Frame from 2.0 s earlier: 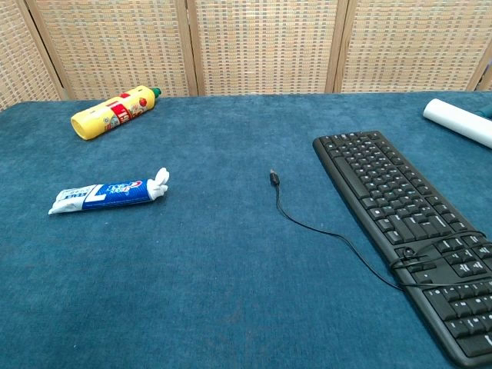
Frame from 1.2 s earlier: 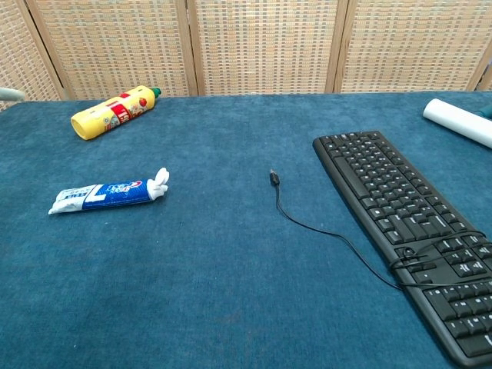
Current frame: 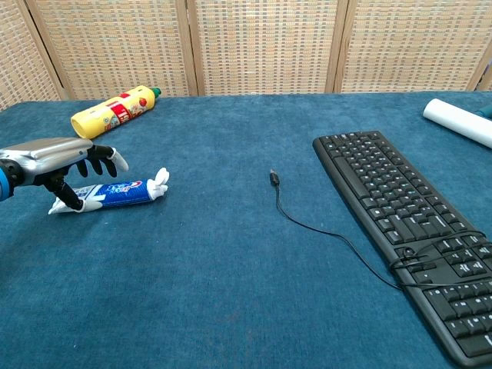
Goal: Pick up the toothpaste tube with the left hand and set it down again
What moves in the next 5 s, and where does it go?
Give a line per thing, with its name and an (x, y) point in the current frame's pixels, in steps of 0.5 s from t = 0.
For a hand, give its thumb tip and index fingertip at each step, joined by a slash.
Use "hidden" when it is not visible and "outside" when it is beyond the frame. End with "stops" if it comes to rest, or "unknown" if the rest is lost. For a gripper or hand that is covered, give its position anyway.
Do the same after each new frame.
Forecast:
blue and white toothpaste tube: (110, 194) (109, 195) (105, 188) (113, 159) (157, 117) (205, 93) (235, 84) (258, 82) (273, 79) (282, 74) (297, 72)
left robot hand: (101, 205)/(127, 169) (105, 209)/(124, 184) (104, 197)/(118, 179) (111, 167)/(124, 146) (154, 126)/(168, 104) (199, 103)/(212, 80) (228, 95)/(239, 70) (251, 93)/(262, 69) (267, 91)/(276, 65) (276, 85)/(285, 60) (291, 84)/(299, 58)
right robot hand: outside outside outside outside outside outside outside (384, 0)/(373, 0) outside (338, 0)/(307, 0) (347, 0)/(303, 0)

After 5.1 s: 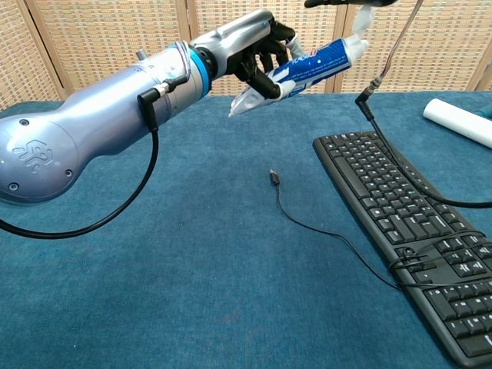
blue and white toothpaste tube: (301, 72) (298, 68) (293, 58) (297, 48) (299, 48) (302, 49) (292, 51) (273, 55) (192, 119) (165, 180) (172, 201)
left robot hand: (294, 84)/(302, 58) (292, 80)/(301, 52) (284, 71)/(291, 42) (289, 62)/(293, 32) (293, 63)/(297, 34) (298, 62)/(301, 34) (290, 62)/(292, 34) (274, 64)/(274, 36) (191, 129)/(203, 105) (160, 188)/(179, 158) (126, 197)/(159, 115)
right robot hand: (350, 0)/(302, 0) (355, 0)/(307, 0) (356, 0)/(313, 0) (360, 0)/(317, 0) (359, 0)/(320, 0) (362, 0)/(323, 0) outside outside (431, 54)/(438, 0) outside outside

